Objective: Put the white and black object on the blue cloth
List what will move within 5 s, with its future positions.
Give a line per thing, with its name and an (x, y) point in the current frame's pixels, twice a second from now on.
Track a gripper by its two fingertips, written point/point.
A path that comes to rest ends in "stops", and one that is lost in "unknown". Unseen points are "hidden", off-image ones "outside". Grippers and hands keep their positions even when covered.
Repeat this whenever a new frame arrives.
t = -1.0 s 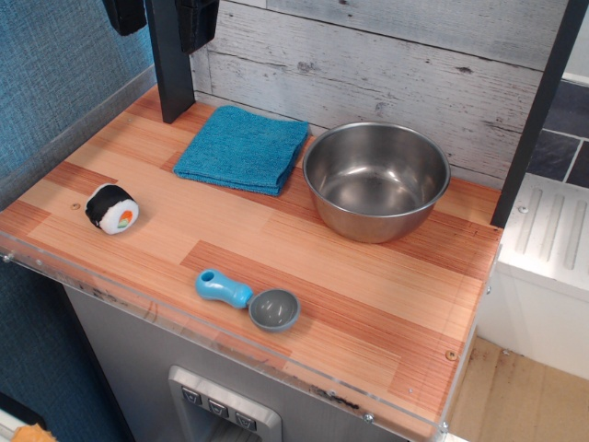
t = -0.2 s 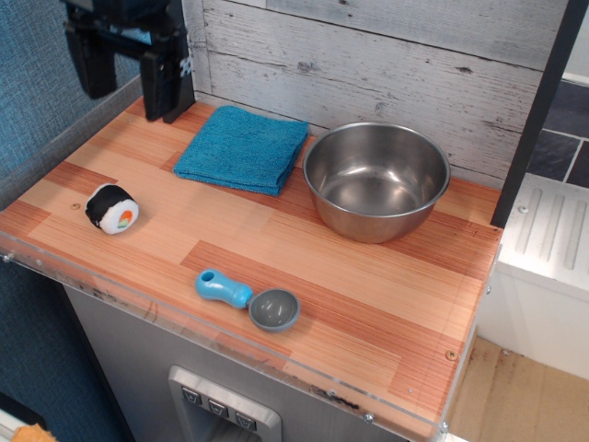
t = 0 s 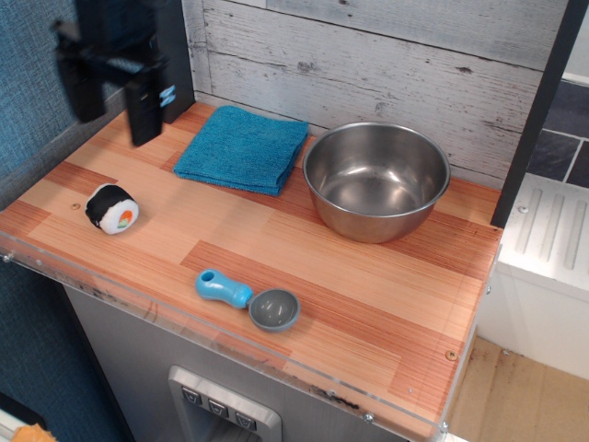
black and white sushi roll toy: (112, 209) (112, 209) (112, 209) (113, 208) (114, 207) (110, 154) (178, 90) (224, 91) (234, 114) (228, 127) (223, 139)
black robot gripper: (91, 117)/(144, 140) (77, 158)/(118, 189) (87, 204)/(124, 229) (95, 210)/(124, 229) (103, 216)/(124, 228) (97, 168)/(120, 177) (168, 100)/(190, 109) (210, 103)/(235, 111) (219, 125)/(243, 134) (210, 141)/(244, 155) (202, 157)/(245, 175)

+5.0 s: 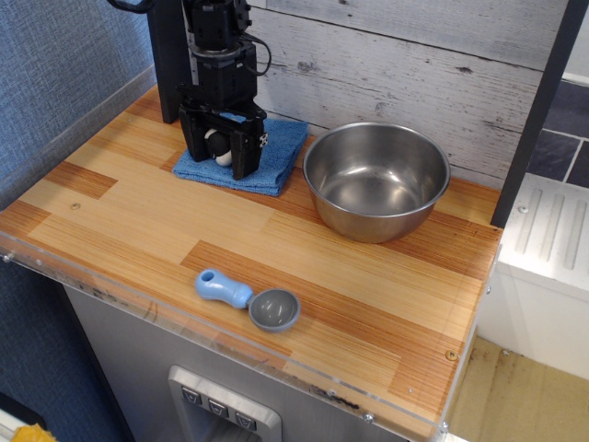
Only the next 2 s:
black robot gripper: (202, 157)/(245, 175) (197, 106)/(243, 124) (195, 38)/(246, 52) (194, 27)/(246, 42) (194, 27)/(246, 42)

